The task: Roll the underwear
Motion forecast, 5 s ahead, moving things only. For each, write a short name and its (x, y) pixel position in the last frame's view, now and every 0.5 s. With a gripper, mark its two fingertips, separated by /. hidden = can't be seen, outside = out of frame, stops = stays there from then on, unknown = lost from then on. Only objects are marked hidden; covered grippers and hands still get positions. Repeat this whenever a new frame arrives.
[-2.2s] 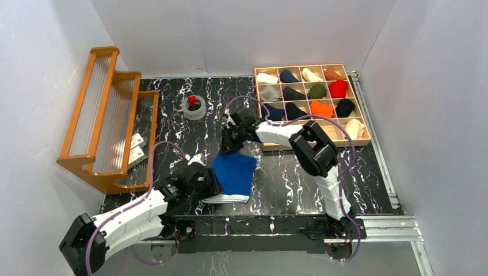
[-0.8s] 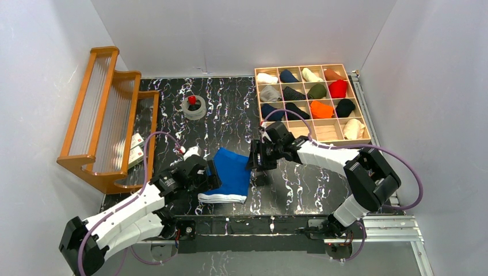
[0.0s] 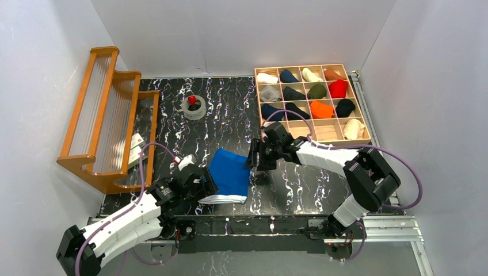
robot's left gripper: (204, 194)/(218, 189) (204, 189)/(221, 184) (200, 188)/(219, 183) (200, 188)/(220, 184) (199, 182)/(219, 177) (199, 158)/(218, 151) (214, 147)/(232, 142) (192, 158)/(212, 151) (187, 170)/(205, 161) (187, 170)/(204, 161) (185, 168)/(200, 159)
robot's right gripper: (244, 166)/(257, 169) (239, 161)/(249, 162) (230, 154)/(240, 153) (231, 149)/(236, 150) (224, 146)/(232, 144) (242, 154)/(253, 154) (241, 172)/(251, 174) (227, 153)/(237, 154) (226, 150)/(232, 151) (228, 150)/(229, 150) (227, 144)/(227, 143)

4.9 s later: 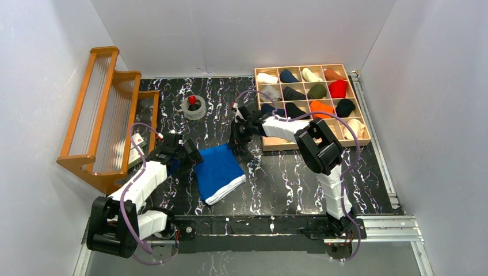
robot's left gripper: (185, 170)/(202, 161) (188, 165)/(202, 157) (193, 158)/(205, 150) (196, 158)/(203, 153) (197, 161)/(202, 156) (189, 165)/(195, 161) (192, 159)/(194, 158) (194, 160)/(195, 160) (190, 164)/(193, 162) (186, 161)/(193, 155) (187, 160)/(195, 154)
robot's right gripper: (228, 147)/(229, 147) (221, 141)/(222, 141) (220, 142)/(220, 142) (211, 143)/(212, 143) (204, 150)/(205, 150) (204, 150)/(205, 150) (203, 152)/(203, 152) (195, 158)/(196, 158) (193, 159)/(199, 158) (190, 148)/(197, 147) (221, 148)/(236, 145)

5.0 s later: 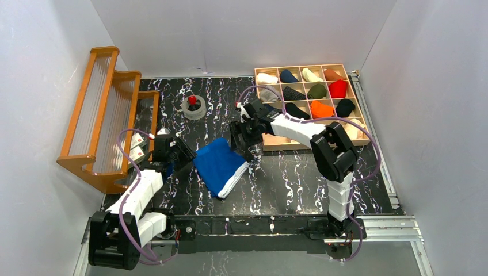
robot's right gripper: (230, 150)/(245, 146) (223, 143)/(236, 140) (220, 145)/(229, 144) (221, 144)/(222, 144) (211, 141)/(212, 141) (203, 153)/(204, 152) (195, 158)/(197, 158) (194, 161)/(197, 161) (196, 155)/(199, 155) (198, 162)/(200, 161) (197, 162)/(200, 162)

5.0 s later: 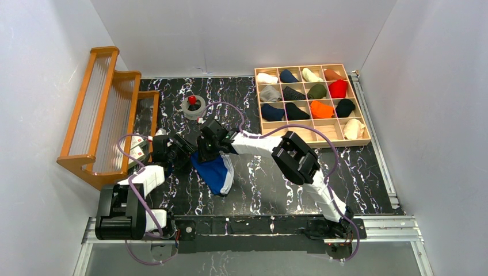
robot's left gripper: (191, 157)/(198, 149) (194, 157)/(195, 155) (194, 156)/(195, 155) (195, 157)/(196, 156) (195, 157)/(196, 156) (195, 157)/(196, 156) (196, 156)/(197, 155) (196, 156)/(197, 155) (196, 156)/(197, 155) (192, 157)/(199, 151) (195, 146)/(201, 142)
robot's right gripper: (197, 162)/(200, 162) (193, 164)/(201, 162) (218, 154)/(234, 148) (223, 165)/(236, 161) (227, 165)/(227, 164) (218, 173)/(218, 173) (218, 187)/(218, 186) (211, 189)/(212, 187) (209, 194)/(212, 190) (206, 197)/(216, 183) (219, 173)/(222, 173)

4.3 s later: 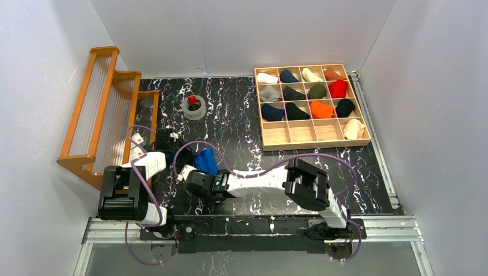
blue underwear with white waistband: (210, 175) (211, 175) (211, 176) (213, 176) (218, 175) (222, 175) (221, 174) stops
robot's left gripper: (196, 156)/(197, 155) (190, 157)/(199, 150) (201, 147)/(206, 144) (214, 155)/(217, 153) (207, 145)/(215, 142) (201, 142)/(212, 139) (218, 140)/(228, 139) (220, 148)/(230, 146) (210, 162)/(221, 159) (206, 176)/(216, 171) (208, 184)/(217, 178)
robot's right gripper: (210, 198)/(214, 189) (210, 184)/(218, 175) (218, 178)/(219, 178) (221, 186)/(222, 186) (228, 181)/(230, 180) (222, 177)/(231, 172) (213, 210)/(226, 200) (222, 202)/(237, 194) (231, 183)/(247, 180) (220, 158)/(235, 157) (220, 147)/(236, 145)

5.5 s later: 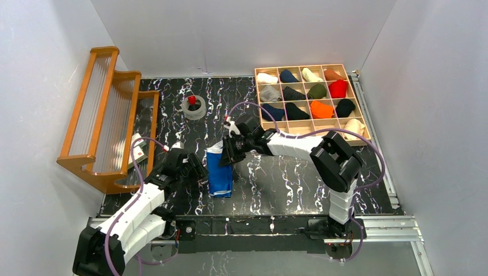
robot's left gripper: (199, 178)/(208, 173) (212, 171)/(218, 169) (220, 176)/(224, 174) (220, 185)/(224, 183) (210, 175)/(221, 169) (192, 183)/(210, 173) (193, 185)/(211, 174) (193, 185)/(211, 175) (194, 186)/(212, 176) (200, 188)/(216, 178) (212, 188)/(222, 182)
robot's right gripper: (219, 165)/(221, 165) (220, 170)/(223, 169) (212, 148)/(216, 148) (214, 152)/(219, 152) (221, 144)/(236, 144) (245, 158)/(260, 165) (229, 180)/(240, 187) (224, 187)/(233, 194) (223, 189)/(229, 194) (228, 189)/(230, 190) (233, 186)/(234, 186)

